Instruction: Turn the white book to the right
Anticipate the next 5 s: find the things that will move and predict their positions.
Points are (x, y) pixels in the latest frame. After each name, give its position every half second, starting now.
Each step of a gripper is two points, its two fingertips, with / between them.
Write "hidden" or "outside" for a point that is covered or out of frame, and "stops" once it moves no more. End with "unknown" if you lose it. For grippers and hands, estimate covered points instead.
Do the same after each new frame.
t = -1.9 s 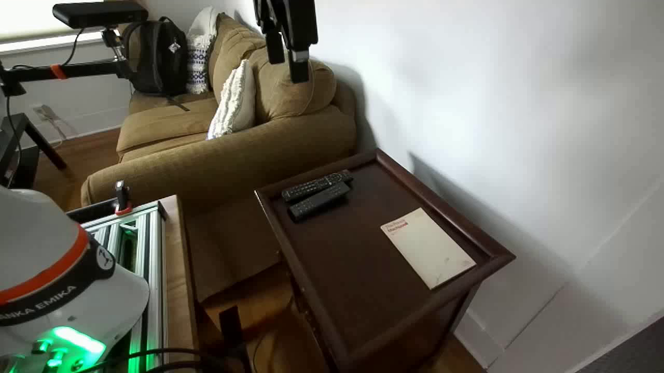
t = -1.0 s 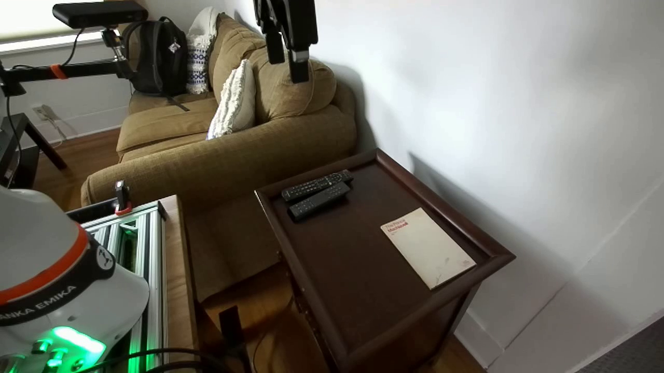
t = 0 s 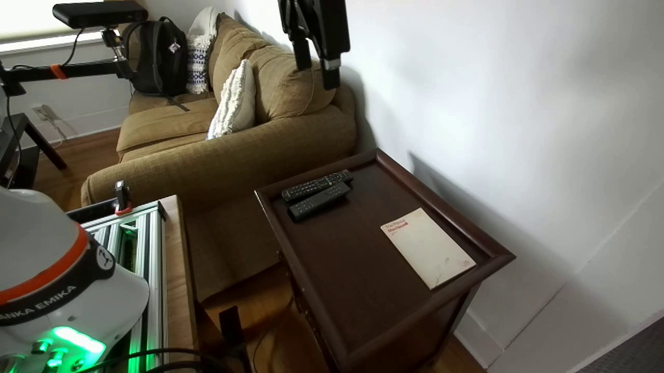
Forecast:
gripper: (332, 88)/(306, 70) (367, 129)/(338, 106) (370, 125)/(341, 102) (401, 170)/(373, 145) (423, 211)/(395, 187) (432, 235)/(405, 210) (434, 237)/(407, 212) (433, 247)/(405, 222) (432, 251)/(406, 227) (431, 247)/(414, 233) (423, 242)/(422, 242)

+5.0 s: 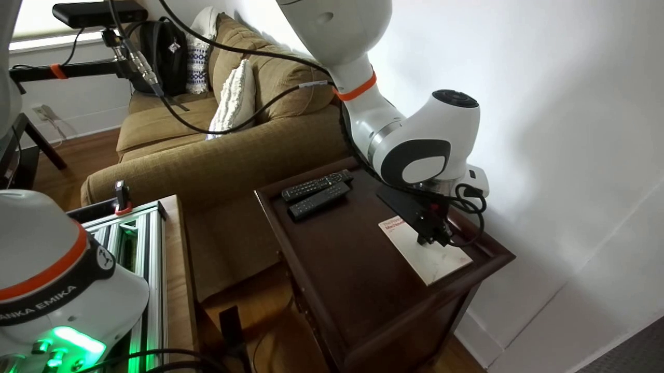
white book: (424, 243) (423, 244) (416, 248) (405, 253) (397, 255) stops
gripper: (423, 242)/(422, 242) (422, 243)/(421, 243) (414, 248)/(414, 247) (404, 251)/(403, 251) (395, 253)/(395, 253) (394, 253)/(394, 253) (396, 244)/(396, 244) stops

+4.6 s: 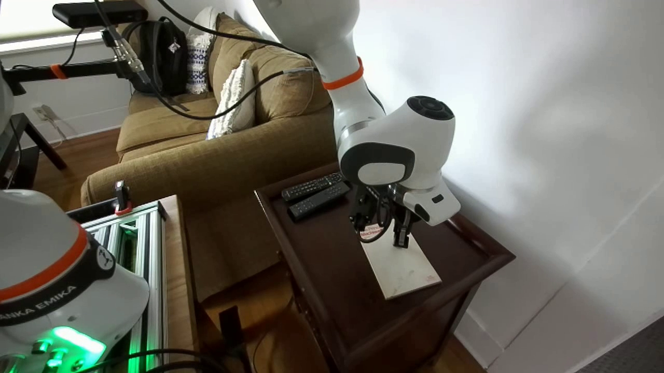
white book: (397, 256) (397, 256) (397, 256) (397, 256) (397, 256) (401, 257) (404, 258) (401, 255) (395, 248) (391, 244) (388, 243)
gripper: (398, 244)/(398, 244) (398, 244)/(398, 244) (400, 241)/(400, 232) (400, 243)/(388, 218) (402, 263)/(383, 238) (396, 259)/(389, 251) (395, 254)/(394, 253) (395, 253)/(395, 253) (386, 243)/(386, 242) (386, 241)/(386, 240) (376, 233)/(377, 233)

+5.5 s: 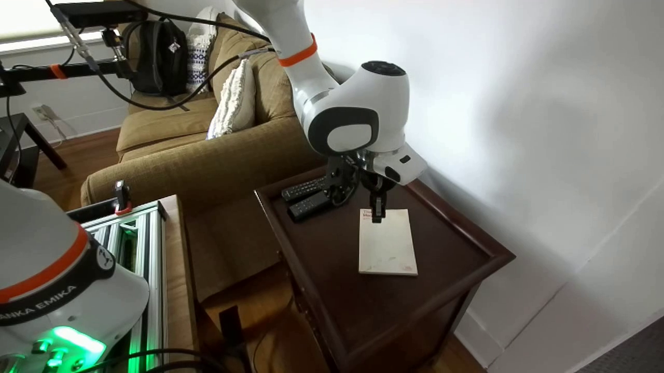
white book: (386, 241) (386, 241) (386, 241) (387, 242) (389, 242) (385, 243) (379, 243) (374, 243) (371, 241) (375, 237) (380, 236)
gripper: (377, 221)/(377, 221) (377, 225)/(377, 225) (388, 233)/(387, 233) (391, 242)/(390, 241) (391, 243)/(391, 242) (391, 244)/(391, 243) (383, 246)/(383, 246) (373, 246)/(373, 246) (367, 243)/(367, 243) (374, 239)/(374, 239) (380, 237)/(380, 237)

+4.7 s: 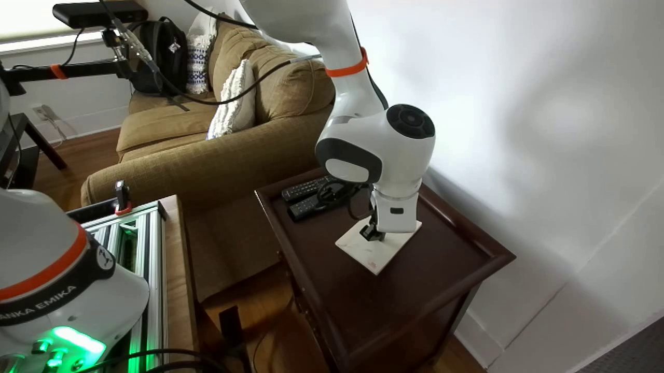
white book: (380, 235) (381, 237) (385, 245) (387, 251) stops
gripper: (379, 237)/(379, 237) (380, 237)/(380, 237) (385, 249)/(385, 249) (387, 253)/(387, 253) (387, 253)/(387, 253) (386, 253)/(386, 252) (390, 248)/(390, 248) (391, 243)/(396, 233) (394, 244)/(392, 218) (398, 226)/(379, 202) (405, 217)/(380, 197)

